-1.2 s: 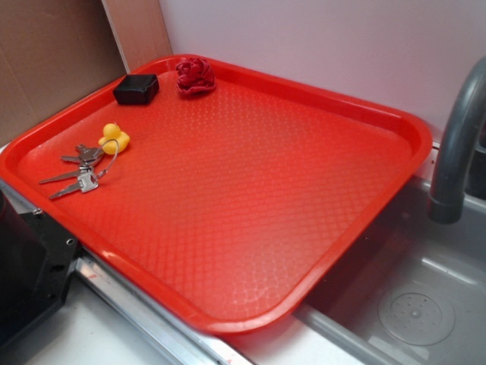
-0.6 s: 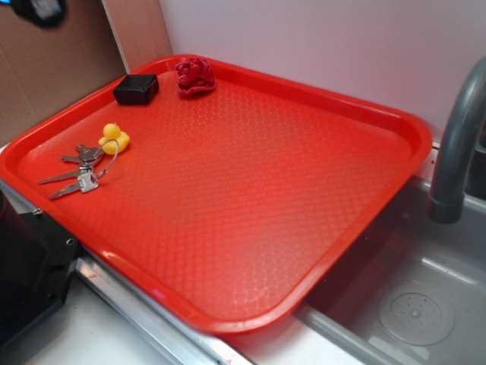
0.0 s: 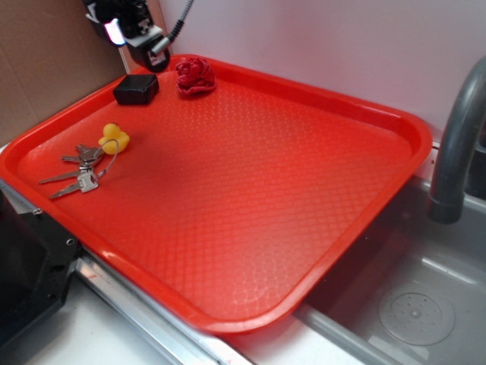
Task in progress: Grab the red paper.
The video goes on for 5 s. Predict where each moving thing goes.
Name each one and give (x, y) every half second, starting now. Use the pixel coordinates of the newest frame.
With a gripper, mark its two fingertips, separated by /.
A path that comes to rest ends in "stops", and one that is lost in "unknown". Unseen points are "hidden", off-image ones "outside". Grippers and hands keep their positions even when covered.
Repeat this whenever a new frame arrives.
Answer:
crumpled red paper: (195, 77) (195, 77) (195, 77) (195, 77) (198, 75) (206, 72) (207, 70) (206, 69) (206, 68) (208, 69) (212, 70)
robot's right gripper: (129, 43)/(160, 61) (140, 44)/(172, 64) (147, 49)/(177, 70) (173, 71)/(199, 91) (186, 74)/(211, 94) (190, 77)/(215, 99) (192, 68)/(218, 90) (178, 60)/(208, 76) (178, 53)/(209, 66) (191, 69)/(222, 83) (212, 76)/(241, 92)

